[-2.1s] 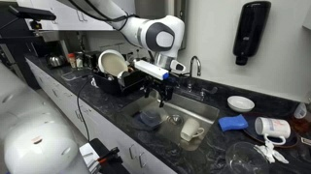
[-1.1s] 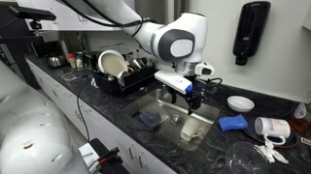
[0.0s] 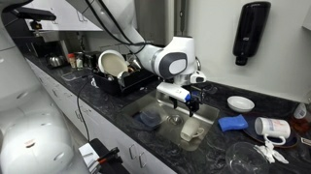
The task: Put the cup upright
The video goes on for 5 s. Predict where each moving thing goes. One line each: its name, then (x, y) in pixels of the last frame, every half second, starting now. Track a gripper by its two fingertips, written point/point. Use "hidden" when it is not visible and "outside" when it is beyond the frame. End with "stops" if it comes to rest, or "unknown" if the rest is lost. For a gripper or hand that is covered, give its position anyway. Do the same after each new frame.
cream mug: (191, 130) (191, 130) (191, 130) (191, 130) (191, 130) (191, 130) (190, 130) (190, 129) (189, 129) (187, 127) (185, 126)
gripper: (191, 115)/(177, 108) (191, 115)/(177, 108) (185, 110)/(173, 103) (188, 115)/(177, 108) (196, 120)/(184, 114) (195, 126)/(182, 120) (195, 130)/(183, 124) (196, 130)/(184, 124) (195, 129)/(183, 124) (195, 129)/(183, 124) (190, 126)/(178, 122)

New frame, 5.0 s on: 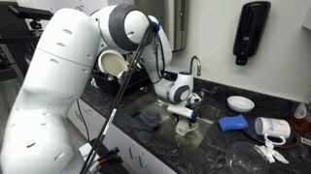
cream mug: (185, 126) (183, 125) (181, 124) (175, 123) stops
gripper: (190, 126)/(178, 122) (185, 121)/(173, 118) (184, 121)/(172, 117) (175, 115)/(164, 113) (169, 116)/(157, 113) (169, 114)/(157, 111) (175, 112)/(162, 110) (185, 109)/(171, 111) (182, 111)/(167, 112) (182, 111)/(167, 112) (184, 107)/(171, 112)

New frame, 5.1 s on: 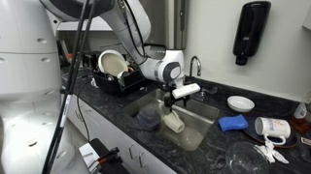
gripper: (184, 106)/(172, 111) (182, 105)/(173, 111) (178, 107)/(171, 111) (179, 105)/(171, 107) (179, 106)/(171, 108) (179, 108)/(169, 110) (180, 111)/(170, 115) (182, 110)/(173, 114) (181, 108)/(172, 113) (181, 111)/(172, 116) (179, 113)/(175, 116)

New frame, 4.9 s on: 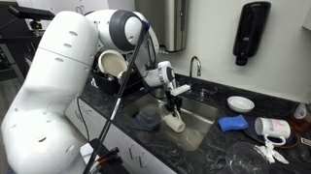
cream mug: (174, 122) (174, 121) (173, 122) (174, 123) (178, 126) (181, 127) (179, 124) (175, 122) hidden hidden hidden
gripper: (179, 113)/(175, 116) (176, 114)/(175, 115) (175, 114)/(174, 115) (174, 115)/(172, 116) (178, 119)/(176, 121) (181, 119)/(179, 120) (179, 116)/(177, 117) (177, 115)/(174, 116) (181, 115)/(179, 116) (183, 114)/(181, 116) (185, 115)/(183, 116)

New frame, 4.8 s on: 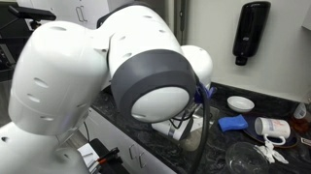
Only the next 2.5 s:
gripper: (185, 115)/(182, 116) (186, 116)/(183, 116) (183, 118)/(180, 119) (180, 122)/(177, 122) (177, 126)/(173, 125) (174, 132)/(163, 128)

